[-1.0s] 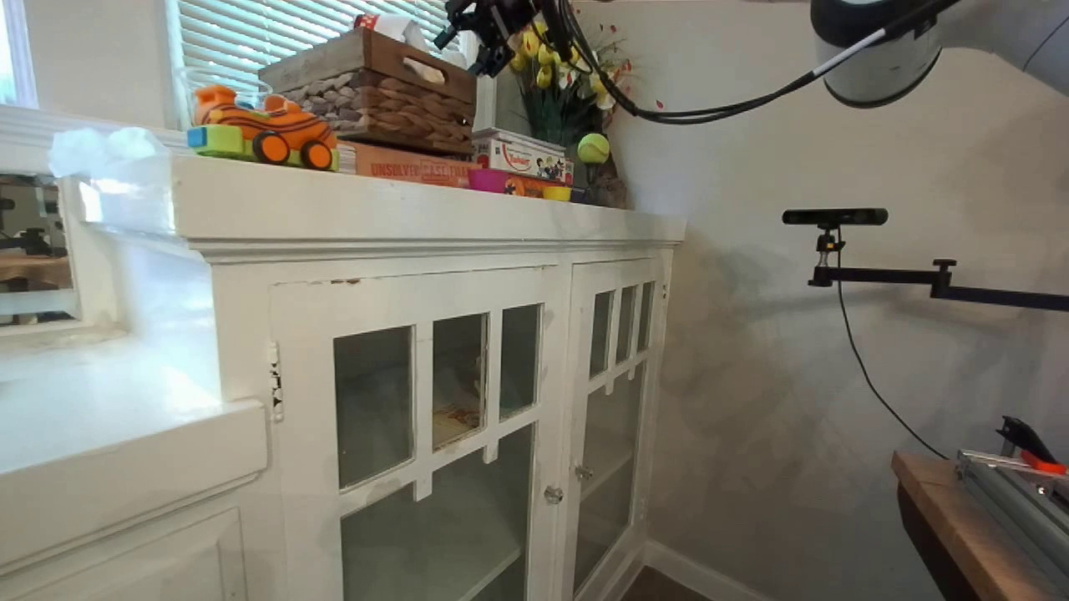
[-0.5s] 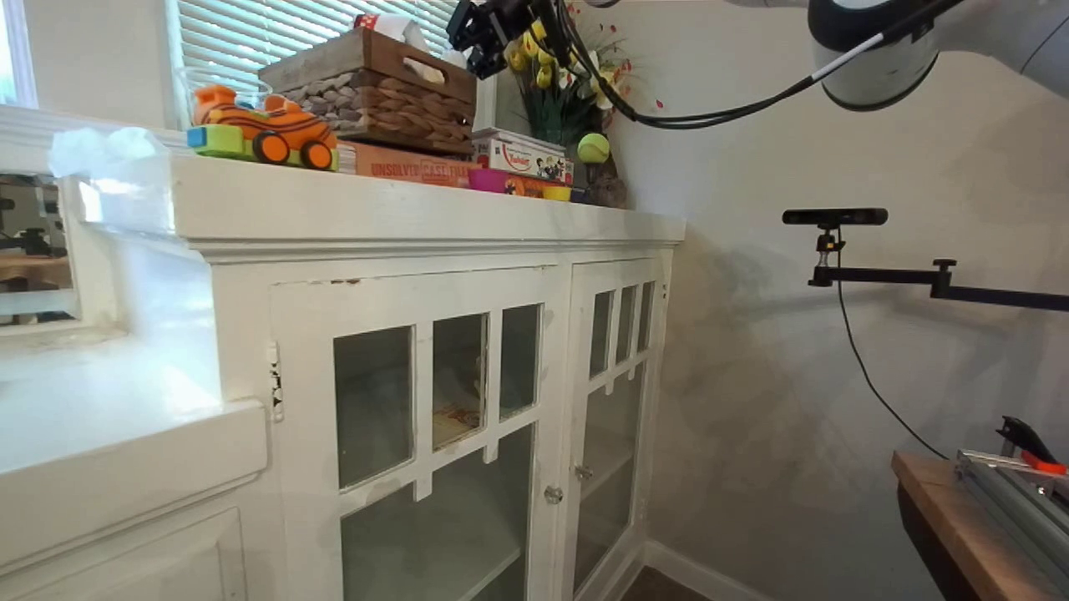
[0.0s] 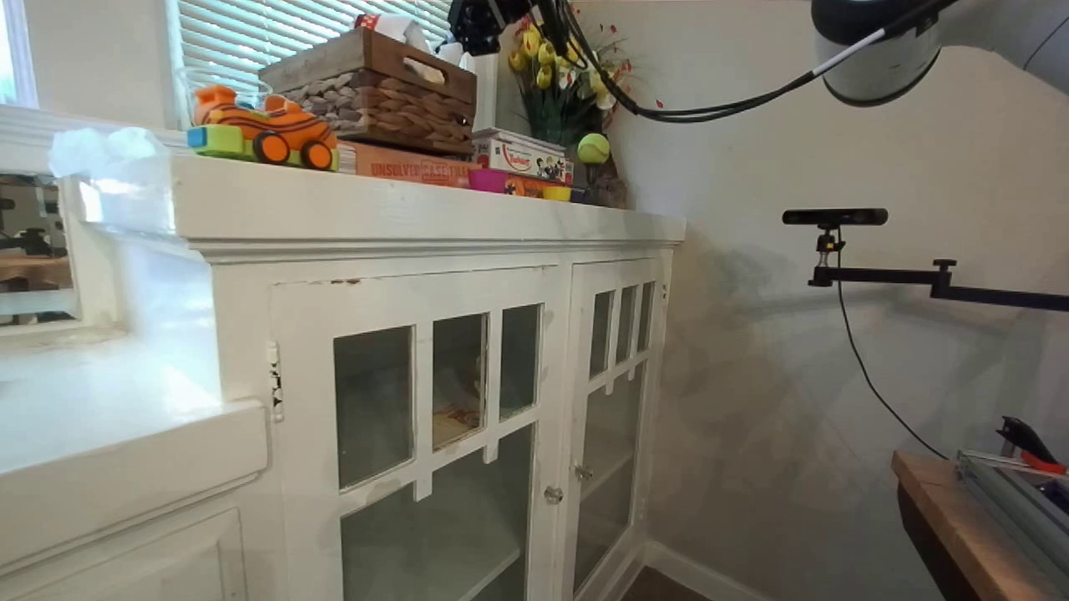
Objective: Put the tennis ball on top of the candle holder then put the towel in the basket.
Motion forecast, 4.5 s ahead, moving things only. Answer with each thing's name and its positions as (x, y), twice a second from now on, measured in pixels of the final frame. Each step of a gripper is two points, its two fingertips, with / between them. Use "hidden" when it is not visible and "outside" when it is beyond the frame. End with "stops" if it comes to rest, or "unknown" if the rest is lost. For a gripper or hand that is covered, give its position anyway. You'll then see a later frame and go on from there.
white towel with red pattern: (433, 53) (409, 35) (392, 30) (387, 30) (385, 34) stops
gripper: (443, 59)/(441, 57) outside outside outside (394, 19)/(384, 2) (416, 15)/outside outside outside (568, 15)/outside (571, 18)/outside

